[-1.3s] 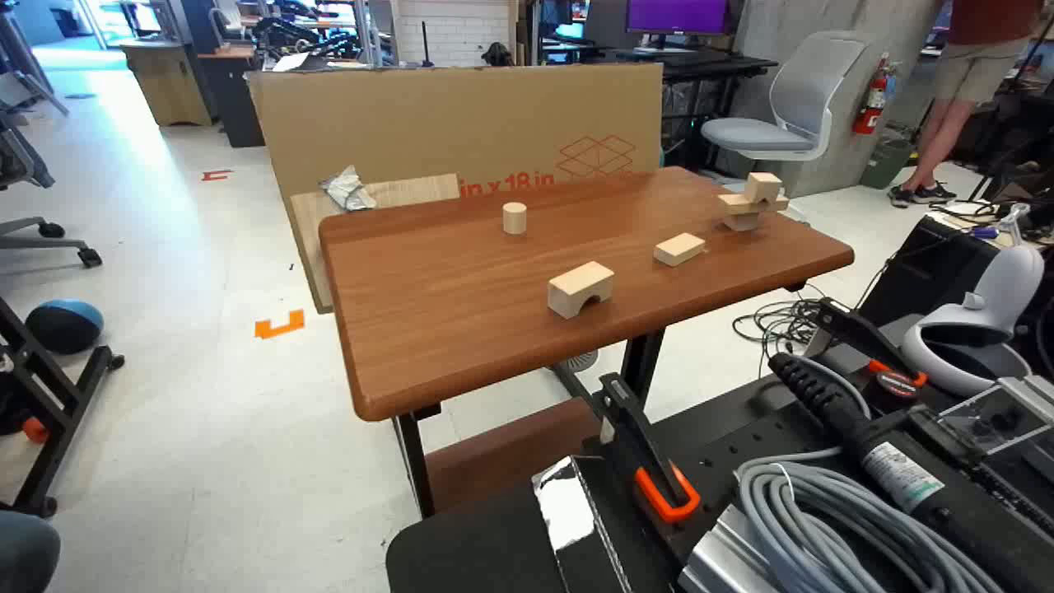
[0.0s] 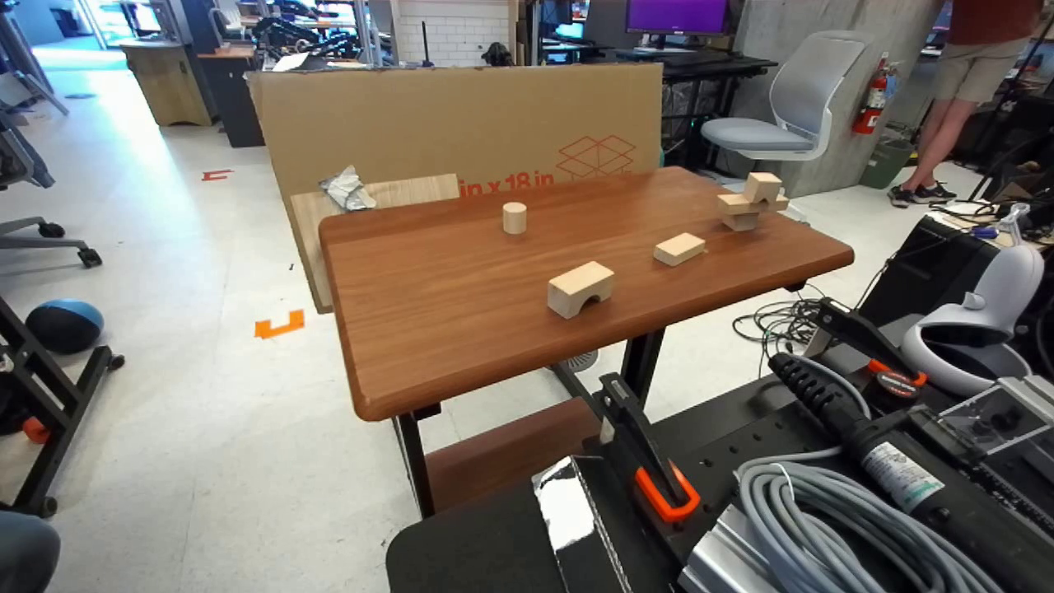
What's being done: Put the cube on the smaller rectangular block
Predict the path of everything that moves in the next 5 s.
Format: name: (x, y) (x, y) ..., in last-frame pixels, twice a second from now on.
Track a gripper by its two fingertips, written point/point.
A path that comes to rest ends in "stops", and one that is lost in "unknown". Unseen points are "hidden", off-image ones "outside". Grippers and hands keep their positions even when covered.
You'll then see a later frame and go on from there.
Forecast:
gripper: outside outside outside outside (890, 60)/(807, 42) (864, 111)/(786, 100) (846, 137)/(772, 130) (838, 166)/(767, 163) (828, 178)/(759, 177) (807, 191)/(756, 191) (791, 192)/(767, 193)

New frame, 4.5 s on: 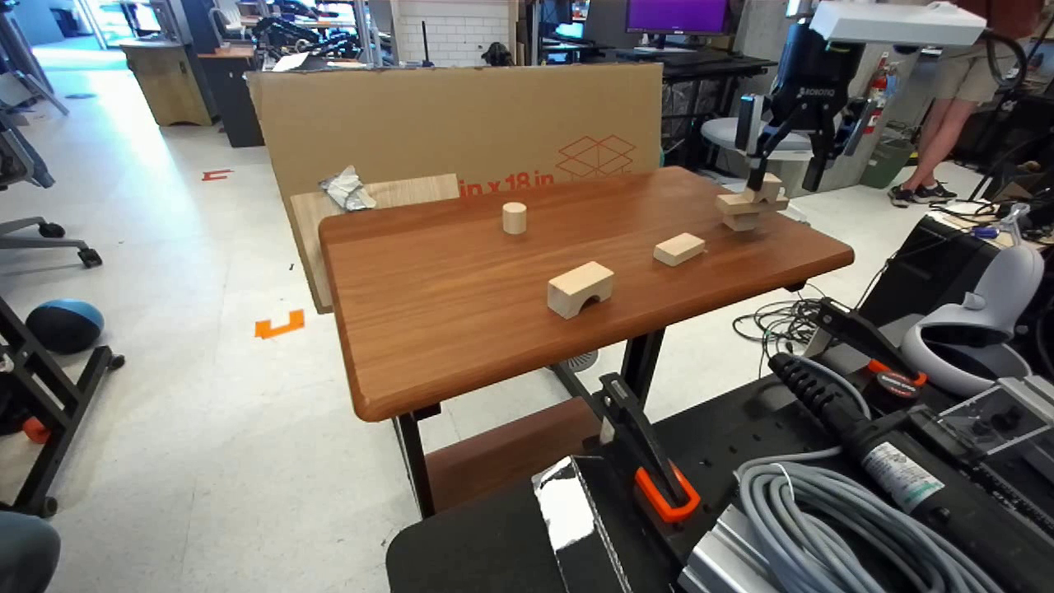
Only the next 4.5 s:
small wooden cube: (762, 188) (765, 178) (767, 168) (724, 174) (715, 193) (708, 214) (701, 228) (695, 230) (690, 231) (687, 236)
gripper: (809, 190)/(756, 190) (791, 193)/(767, 194) (792, 173)/(769, 176) (749, 177)/(726, 180) (729, 199)/(708, 204) (728, 218)/(709, 223) (725, 233)/(707, 240) (720, 227)/(703, 235) (713, 232)/(696, 241) (713, 232)/(692, 243)

